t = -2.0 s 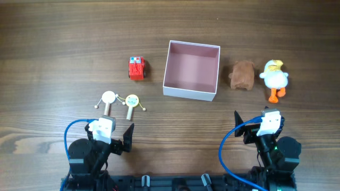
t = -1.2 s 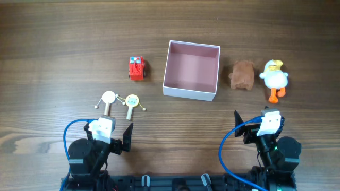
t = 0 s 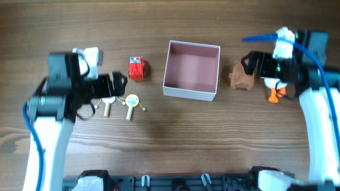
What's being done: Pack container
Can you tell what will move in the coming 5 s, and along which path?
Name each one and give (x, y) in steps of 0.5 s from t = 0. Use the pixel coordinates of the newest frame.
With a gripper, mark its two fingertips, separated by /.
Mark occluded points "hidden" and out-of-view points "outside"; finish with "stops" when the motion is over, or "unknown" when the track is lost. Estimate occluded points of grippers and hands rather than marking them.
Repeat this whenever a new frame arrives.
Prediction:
brown plush animal: (242, 75) (242, 75) (230, 62) (207, 48) (181, 64) (180, 62) stops
white plush duck: (275, 80) (275, 80) (275, 80) (275, 80) (275, 80) hidden (275, 80) (264, 66) (237, 61) (203, 68) (202, 70)
robot's right gripper: (243, 59)/(269, 62) (239, 67)/(262, 72) (241, 69)/(245, 70) (203, 36)/(208, 36) (174, 54)/(189, 57) (228, 26)/(254, 34) (269, 63)/(292, 75) (271, 78)/(272, 79) (211, 48)/(213, 48) (202, 66)/(204, 66) (199, 46)/(219, 49)

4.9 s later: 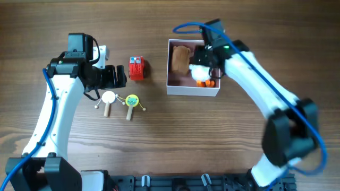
red toy truck: (137, 68) (137, 68) (137, 68) (137, 68) (137, 68) (137, 67) (182, 60) (180, 72) (178, 78) stops
robot's left gripper: (100, 82)/(126, 79) (101, 82)/(126, 79) (108, 68)/(134, 65) (122, 70)/(146, 71) (133, 73)/(149, 74) (133, 76)/(146, 78) (182, 61)/(190, 75) (186, 69)/(189, 86) (173, 61)/(186, 84) (135, 66)/(160, 72) (118, 93)/(139, 90)
robot's right gripper: (196, 57)/(212, 59) (229, 47)/(259, 55) (242, 47)/(267, 59) stops

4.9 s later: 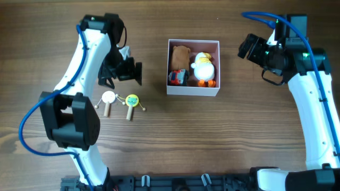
yellow rattle drum: (132, 106) (132, 106) (132, 106) (151, 81) (184, 51) (192, 63) (192, 68) stops
white rattle drum: (108, 102) (108, 102) (108, 102) (108, 102) (108, 102) hidden (108, 102) (108, 102) (109, 102) (113, 101) (126, 84)
robot's left gripper: (116, 87)/(141, 84) (125, 113)/(139, 112) (132, 114)/(136, 114) (135, 93)/(137, 93) (192, 58)/(194, 58) (189, 63)/(203, 65) (123, 67)/(151, 65) (100, 102)/(123, 99) (102, 109)/(116, 109) (108, 112)/(118, 113) (114, 114)/(115, 115)

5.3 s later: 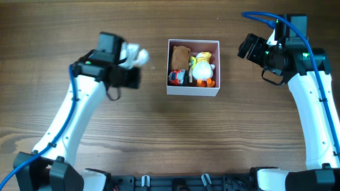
white rattle drum: (139, 63) (192, 60) hidden (191, 66) (195, 65) stops
robot's left gripper: (142, 75)/(143, 75) (194, 75)/(195, 75) (183, 61)/(208, 63) (145, 70)/(145, 70) (159, 86)/(159, 86) (142, 89)/(165, 95) (101, 87)/(135, 91) (63, 86)/(102, 87) (93, 104)/(124, 114) (103, 110)/(131, 120) (106, 112)/(132, 122)

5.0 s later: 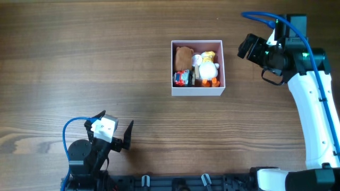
robot's right gripper: (241, 47)/(266, 59) (241, 47)/(266, 59) (241, 49)/(267, 61) (246, 60)/(274, 71) (246, 78)/(273, 81) (242, 100)/(271, 97) (240, 106)/(269, 104) stops

